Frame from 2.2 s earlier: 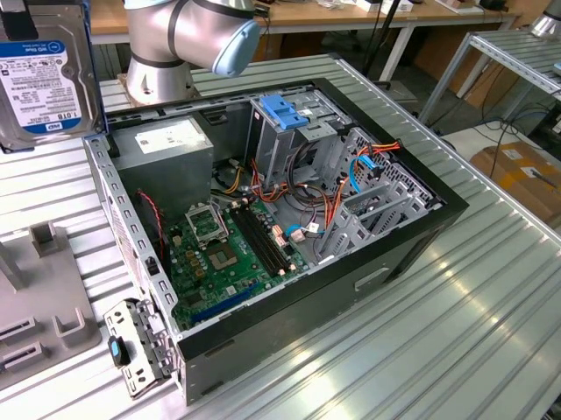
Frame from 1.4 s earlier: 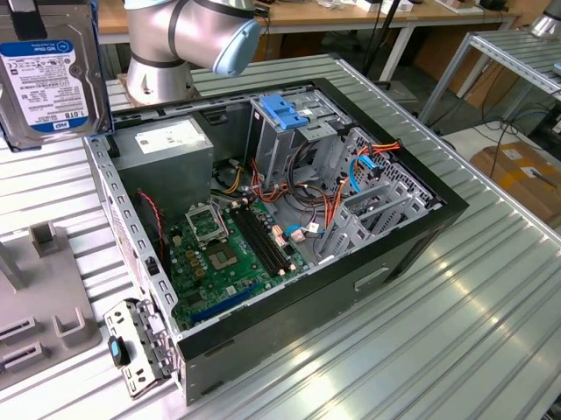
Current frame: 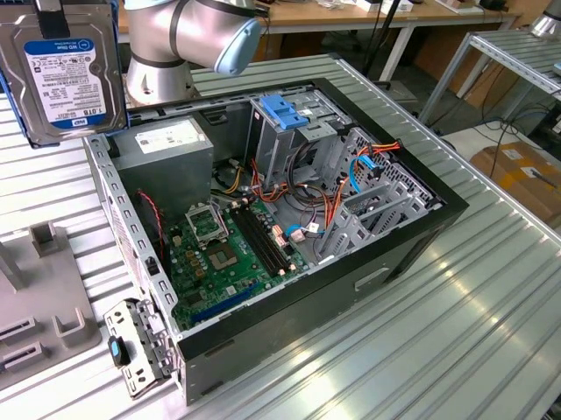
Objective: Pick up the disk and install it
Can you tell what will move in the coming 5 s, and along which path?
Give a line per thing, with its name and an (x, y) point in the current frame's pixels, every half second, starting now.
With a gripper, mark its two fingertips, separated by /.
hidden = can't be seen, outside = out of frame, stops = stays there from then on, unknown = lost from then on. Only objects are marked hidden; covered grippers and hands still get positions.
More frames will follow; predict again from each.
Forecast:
hard disk in blue caddy: (65, 73) (70, 73) (75, 73) (81, 72) (87, 72) (92, 71) (96, 71) (100, 71) (102, 70) stops
gripper: (49, 26)/(55, 38) (55, 25)/(62, 38) (61, 25)/(68, 37) (71, 24)/(78, 37) (78, 24)/(85, 36) (83, 24)/(90, 36) (87, 23)/(95, 35) (90, 23)/(97, 35) (93, 23)/(100, 35) stops

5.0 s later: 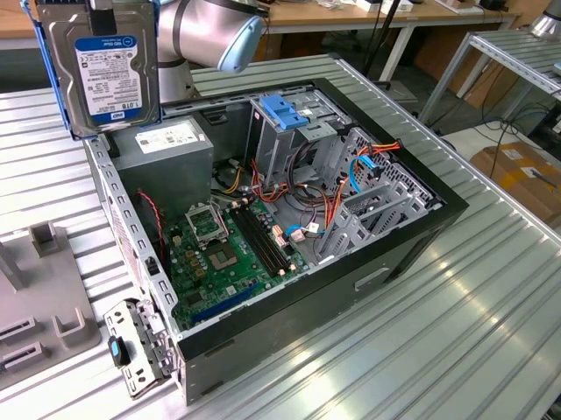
hard disk in blue caddy: (105, 70) (106, 70) (108, 70) (108, 70) (109, 70) (112, 69) (115, 68) (122, 68) (131, 67) (138, 66) (144, 66)
gripper: (96, 23)/(104, 35) (97, 23)/(105, 35) (98, 23)/(106, 34) (98, 23)/(106, 34) (99, 23)/(107, 34) (101, 22)/(108, 34) (109, 22)/(117, 34) (119, 21)/(127, 33) (128, 21)/(136, 32) (128, 21)/(137, 32) (132, 21)/(141, 32)

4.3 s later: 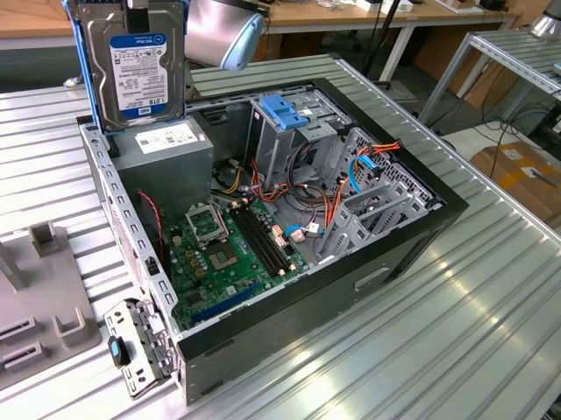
hard disk in blue caddy: (136, 66) (141, 66) (147, 66) (169, 64) (203, 61) (221, 59) (235, 57) (247, 56) (256, 55) (260, 54) (260, 52)
gripper: (128, 21)/(137, 32) (130, 21)/(139, 32) (139, 20)/(148, 31) (170, 18)/(179, 29) (203, 17)/(212, 27) (221, 16)/(231, 25) (236, 15)/(247, 24) (251, 14)/(262, 23) (262, 13)/(272, 22) stops

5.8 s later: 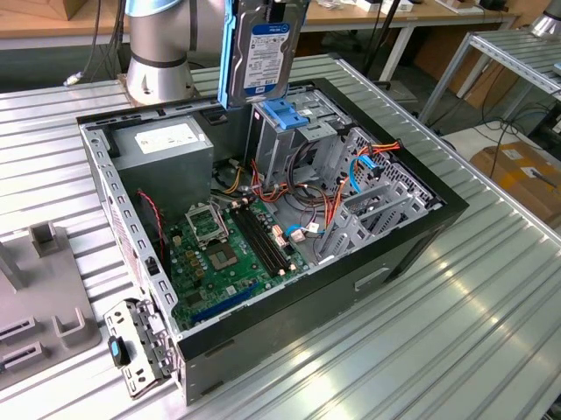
hard disk in blue caddy: (260, 52) (260, 52) (264, 52) (271, 51) (278, 50) (283, 49) (283, 49) (283, 49) (284, 49) (290, 48) (297, 48)
gripper: (262, 11)/(273, 20) (263, 11)/(273, 20) (267, 11)/(277, 20) (274, 10)/(284, 19) (281, 10)/(292, 19) (286, 10)/(297, 18) (286, 10)/(297, 18) (286, 10)/(297, 18) (287, 10)/(298, 18) (295, 9)/(306, 18) (303, 9)/(314, 17)

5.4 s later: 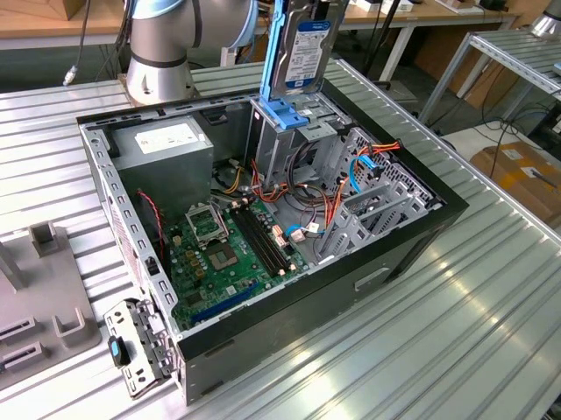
gripper: (306, 9)/(317, 17) (306, 9)/(317, 17) (307, 10)/(318, 18) (308, 10)/(319, 19) (308, 11)/(319, 19) (309, 11)/(320, 20) (309, 11)/(320, 20) (311, 11)/(322, 20) (316, 11)/(327, 19) stops

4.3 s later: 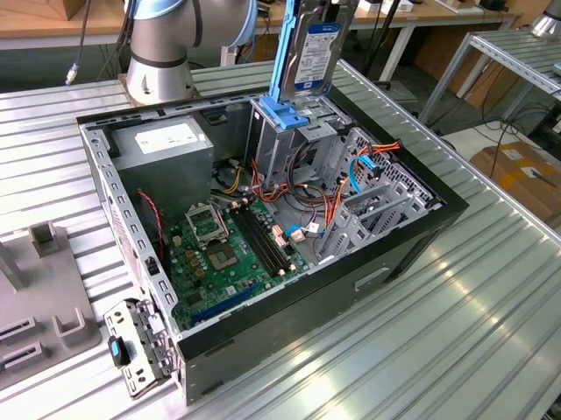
hard disk in blue caddy: (310, 50) (311, 50) (313, 50) (314, 52) (316, 54) (317, 55) (319, 57) (322, 59) (325, 62) (330, 67) (335, 72)
gripper: (316, 11)/(327, 19) (317, 11)/(328, 19) (318, 12)/(329, 20) (319, 13)/(331, 21) (321, 14)/(333, 23) (324, 16)/(335, 25) (326, 18)/(337, 26) (328, 20)/(340, 29) (332, 23)/(344, 32) (337, 27)/(349, 36) (344, 32)/(357, 41)

